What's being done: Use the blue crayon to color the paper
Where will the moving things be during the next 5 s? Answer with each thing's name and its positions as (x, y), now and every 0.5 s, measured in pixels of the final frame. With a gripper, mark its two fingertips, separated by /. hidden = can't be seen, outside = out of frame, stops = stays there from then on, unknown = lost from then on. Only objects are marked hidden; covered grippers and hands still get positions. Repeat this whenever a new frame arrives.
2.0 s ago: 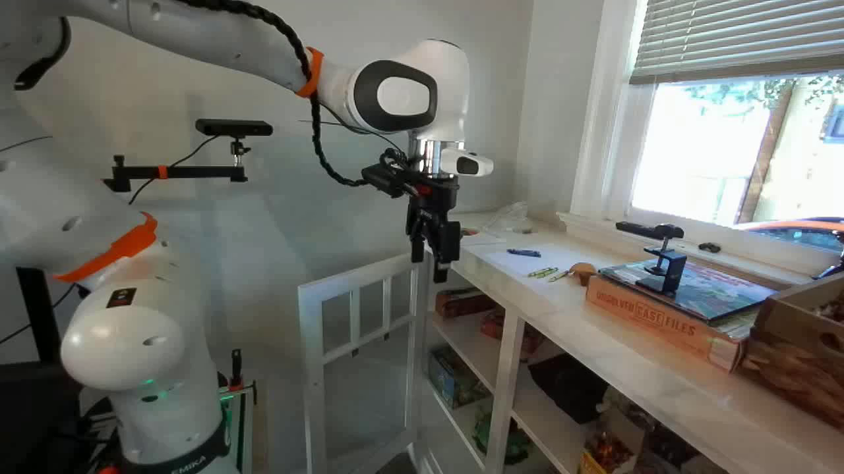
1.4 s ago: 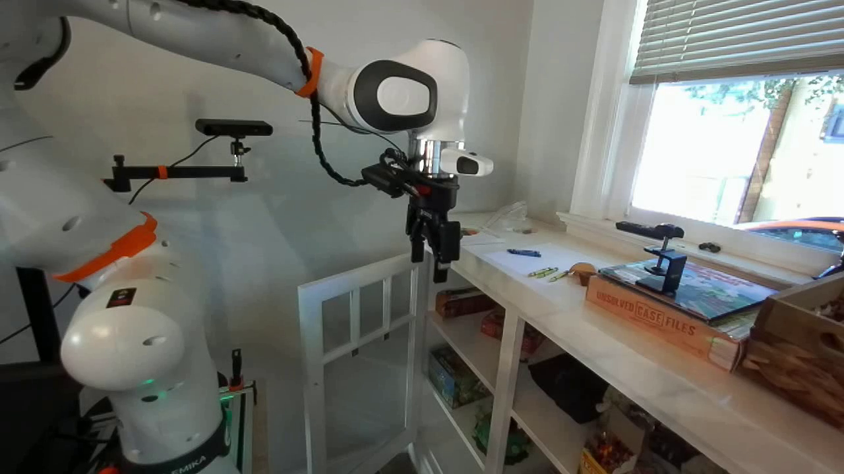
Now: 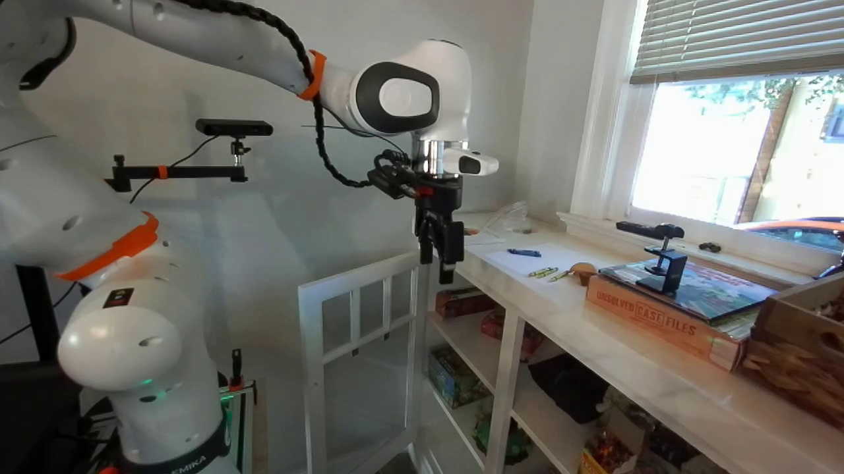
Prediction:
gripper: (446, 284)/(427, 266) (481, 268)/(456, 252) (491, 260)/(465, 243) (492, 259)/(467, 242) (513, 267)/(498, 246) (523, 262)/(509, 242) (522, 253)/(507, 236) (521, 252)/(503, 236) (533, 254)/(515, 238) stops

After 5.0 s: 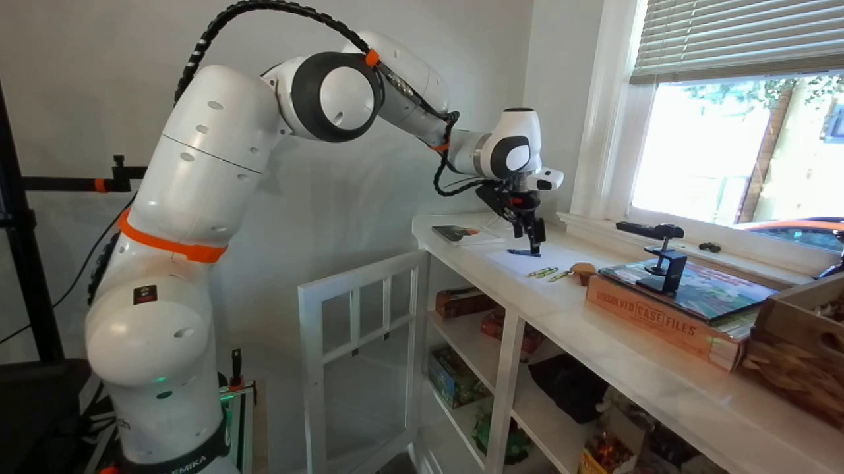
gripper: (536, 253)/(520, 239) (535, 253)/(520, 239) (536, 254)/(524, 239) (534, 257)/(522, 242) (538, 259)/(527, 244) (539, 256)/(530, 245) stops

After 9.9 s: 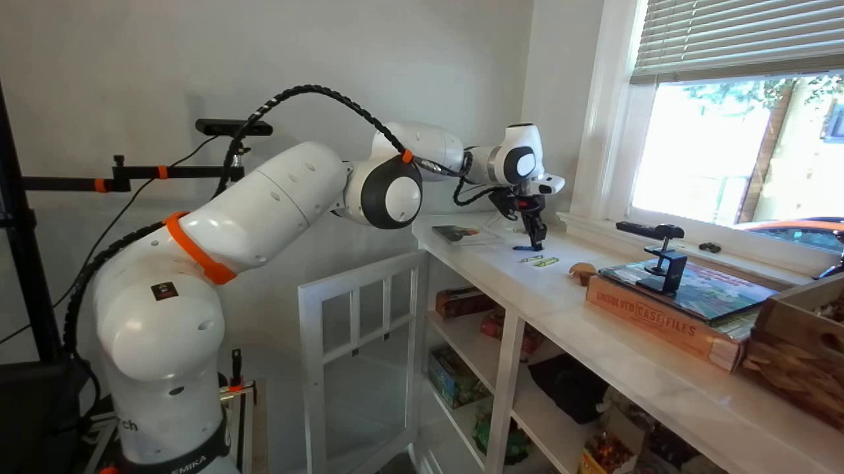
gripper: (540, 250)/(537, 248) (540, 250)/(537, 248) (548, 245)/(546, 243) (554, 239)/(552, 237) (556, 244)/(550, 238) (552, 249)/(547, 244) (549, 251)/(545, 246) (547, 250)/(545, 248) (547, 249)/(545, 247) (550, 244)/(548, 242) (549, 247)/(543, 240)

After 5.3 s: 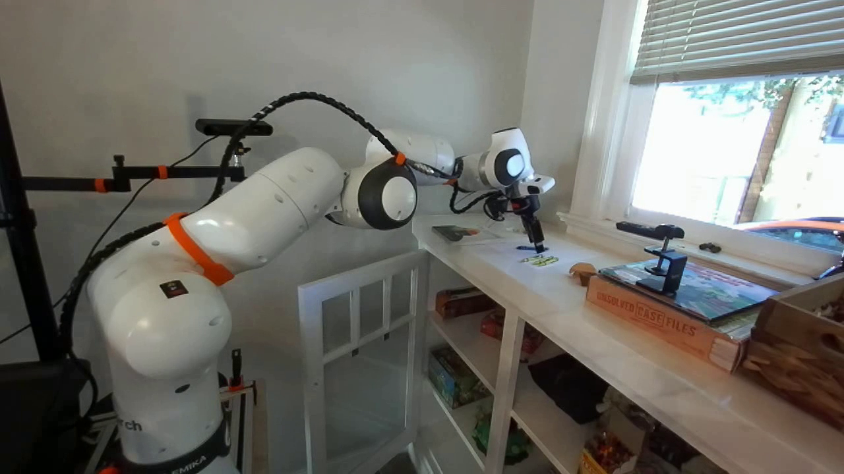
blue crayon: (533, 249) (533, 249) (533, 249) (538, 245) (550, 236) (559, 232) (561, 237) stops
gripper: (543, 251)/(536, 242) (540, 251)/(537, 246) (539, 250)/(538, 248) (543, 247)/(542, 244) (557, 235)/(555, 233) (566, 229)/(564, 227) (568, 236)/(566, 234) (567, 239)/(565, 238) (561, 238)/(559, 236) (566, 240)/(564, 239) (569, 242)/(567, 240)

